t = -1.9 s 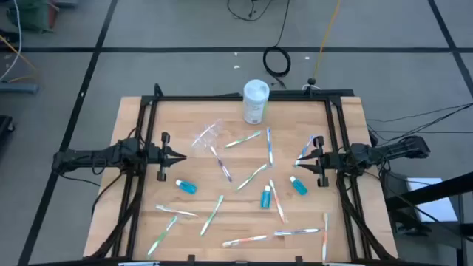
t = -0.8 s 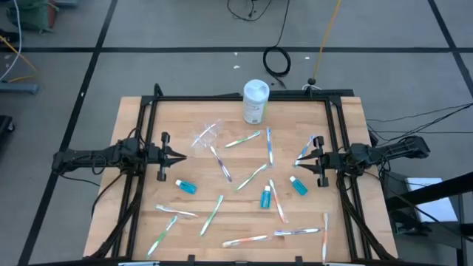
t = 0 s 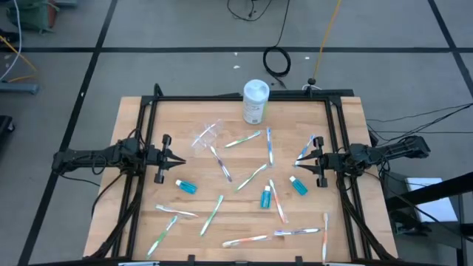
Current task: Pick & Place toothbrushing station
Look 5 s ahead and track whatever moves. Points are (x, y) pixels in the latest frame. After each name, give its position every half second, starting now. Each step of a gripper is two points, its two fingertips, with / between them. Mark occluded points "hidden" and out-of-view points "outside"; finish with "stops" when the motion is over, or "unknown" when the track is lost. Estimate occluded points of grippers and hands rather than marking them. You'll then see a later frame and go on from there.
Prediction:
robot's left gripper: (186, 162)/(186, 164) (186, 160)/(186, 161) (185, 157)/(185, 159) (183, 152)/(183, 153) (196, 150)/(196, 151) (192, 163)/(192, 165) (185, 195)/(185, 196) (174, 211)/(174, 212) (175, 198)/(176, 199) (183, 205)/(188, 208) (173, 213)/(179, 219)
robot's right gripper: (297, 166)/(297, 162) (297, 166)/(297, 162) (303, 161)/(303, 156) (303, 140)/(304, 137) (301, 133)/(303, 129) (299, 133)/(300, 130) (298, 134)/(300, 130) (297, 135)/(299, 131) (313, 125)/(316, 121) stops

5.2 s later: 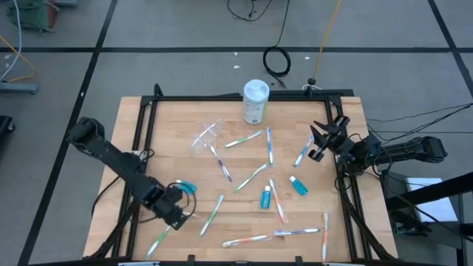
green and white toothbrush: (163, 236) (161, 237) (159, 239) (163, 231) (172, 214) (188, 178) (197, 135) (195, 133) (193, 131) (192, 136) (190, 135)
robot's left gripper: (167, 216)/(173, 221) (163, 230)/(168, 236) (164, 228)/(166, 230) (167, 227)/(168, 227) (177, 210)/(177, 210) (191, 172)/(191, 172) (196, 133)/(196, 133) (194, 126)/(194, 126) (193, 125)/(193, 125) (191, 132)/(191, 132) (188, 130)/(190, 132)
robot's right gripper: (308, 127)/(311, 124) (305, 129)/(307, 126) (305, 129)/(307, 126) (305, 129)/(307, 126) (305, 129)/(307, 126) (304, 130)/(306, 126) (304, 130)/(306, 126) (305, 129)/(307, 126) (308, 127)/(310, 124) (299, 125)/(302, 122) (271, 131)/(273, 128)

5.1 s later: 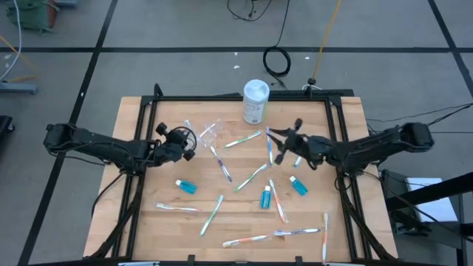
small blue mouthwash bottle: (186, 186) (186, 186) (186, 186) (186, 186) (188, 184) (190, 181) (191, 178) (193, 178) (199, 170) (209, 158) (205, 138)
robot's left gripper: (187, 130)/(190, 132) (178, 128)/(182, 132) (181, 157)/(182, 162) (183, 173)/(183, 178) (181, 181)/(181, 186) (184, 178)/(183, 183) (185, 171)/(184, 181) (185, 172)/(185, 181) (193, 175)/(193, 179) (204, 153)/(203, 157) (200, 131)/(198, 134)
robot's right gripper: (265, 134)/(267, 131) (248, 151)/(249, 142) (247, 146)/(249, 137) stops

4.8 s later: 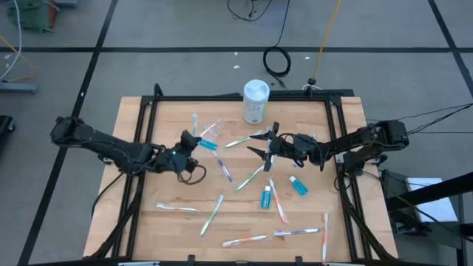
small blue mouthwash bottle: (207, 144) (201, 130) (205, 126) (204, 128) (204, 129) (203, 130) (204, 131) (205, 131) hidden hidden (209, 133)
robot's left gripper: (201, 138)/(200, 141) (198, 125)/(194, 126) (203, 122)/(199, 123) (201, 122)/(196, 122) (200, 123)/(195, 122) (200, 126)/(196, 126) (202, 126)/(197, 127) (205, 127)/(198, 128) (209, 127)/(201, 129) (209, 122)/(206, 127) (194, 118)/(198, 130)

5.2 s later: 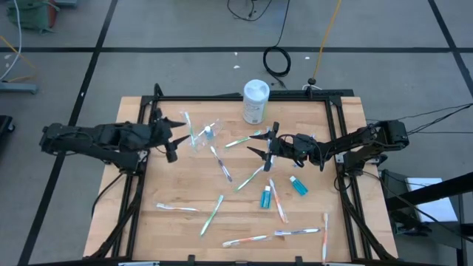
blue and white toothbrush: (270, 147) (270, 147) (270, 147) (270, 147) (271, 146) (270, 144) (257, 142) (245, 141) (219, 127) (209, 116) (207, 109)
robot's left gripper: (186, 124)/(190, 135) (185, 136)/(188, 147) stops
robot's right gripper: (247, 146)/(249, 137) (251, 138)/(255, 131) (265, 134)/(270, 130) (268, 134)/(273, 130) (266, 137)/(270, 133) (267, 134)/(267, 134) (253, 132)/(253, 132) (242, 133)/(242, 133) (211, 117)/(211, 117) (201, 103)/(201, 103) (203, 99)/(203, 99)

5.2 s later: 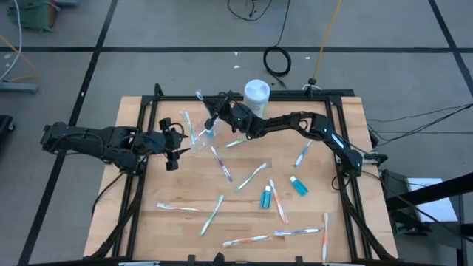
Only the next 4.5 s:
blue and white toothbrush: (207, 106) (206, 118) (209, 116) (207, 117) stops
robot's right gripper: (203, 100)/(203, 100) (201, 110)/(202, 109) (207, 109)/(209, 107) (208, 112)/(213, 108) (210, 130)/(213, 123) (232, 143)/(234, 137) (245, 157)/(247, 150) (251, 180)/(252, 173) (271, 171)/(273, 166) (297, 158)/(302, 157)

